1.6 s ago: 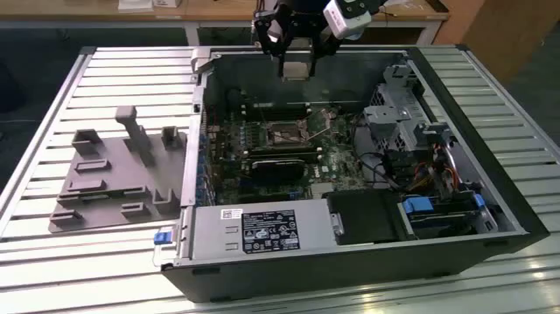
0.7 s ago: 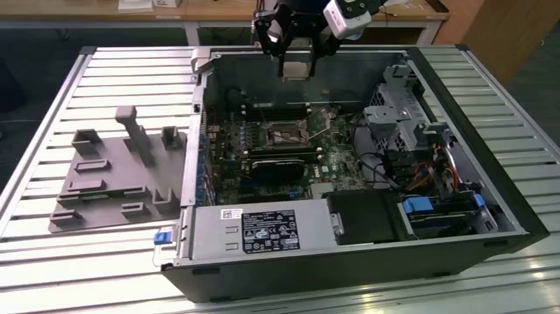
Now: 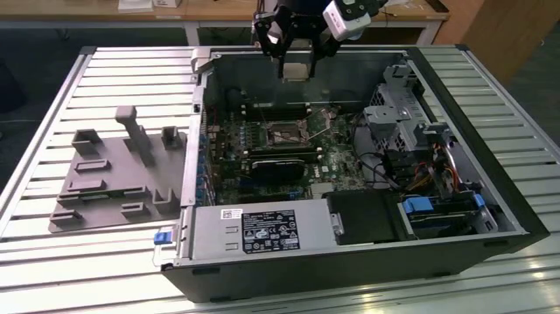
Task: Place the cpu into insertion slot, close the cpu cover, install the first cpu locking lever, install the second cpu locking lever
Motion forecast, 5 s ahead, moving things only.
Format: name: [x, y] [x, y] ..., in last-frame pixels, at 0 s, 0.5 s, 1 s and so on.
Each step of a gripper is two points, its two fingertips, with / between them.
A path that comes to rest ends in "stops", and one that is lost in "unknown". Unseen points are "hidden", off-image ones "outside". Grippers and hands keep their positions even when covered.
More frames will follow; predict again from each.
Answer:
square silver CPU: [296, 72] [295, 76] [295, 78] [295, 79] [295, 80] [295, 82] [294, 83] [294, 84] [294, 86] stops
gripper: [308, 82]/[283, 82] [308, 85]/[283, 85] [307, 87]/[283, 87] [307, 88]/[283, 88] [307, 89]/[283, 89] [307, 90]/[283, 90] [307, 92]/[283, 92] [306, 93]/[283, 93] [306, 95]/[282, 95] stops

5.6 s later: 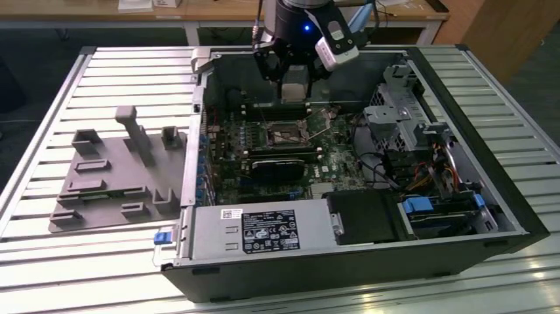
square silver CPU: [293, 92] [293, 94] [293, 96] [293, 97] [293, 99] [293, 100] [292, 102] stops
gripper: [305, 100]/[282, 101] [304, 102]/[281, 103] [304, 103]/[281, 104] [304, 104]/[281, 105] [304, 105]/[281, 106] [303, 106]/[281, 107] [303, 108]/[280, 109] [303, 109]/[281, 110] stops

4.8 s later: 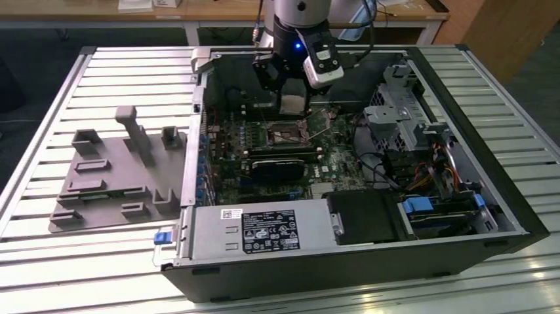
gripper: [304, 112]/[282, 110] [305, 114]/[282, 111] [305, 115]/[283, 111] [305, 117]/[284, 112] [306, 118]/[284, 112] [306, 120]/[285, 112] [305, 121]/[286, 112] [305, 123]/[286, 113] stops

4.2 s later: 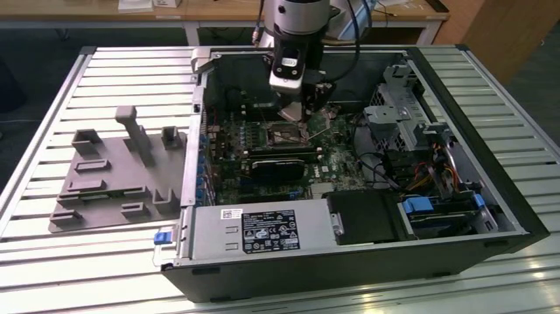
gripper: [305, 125]/[287, 113] [304, 126]/[288, 114] [303, 127]/[289, 114] [303, 128]/[290, 115] [302, 130]/[291, 115] [301, 131]/[291, 116] [300, 132]/[292, 116] [299, 133]/[293, 117] stops

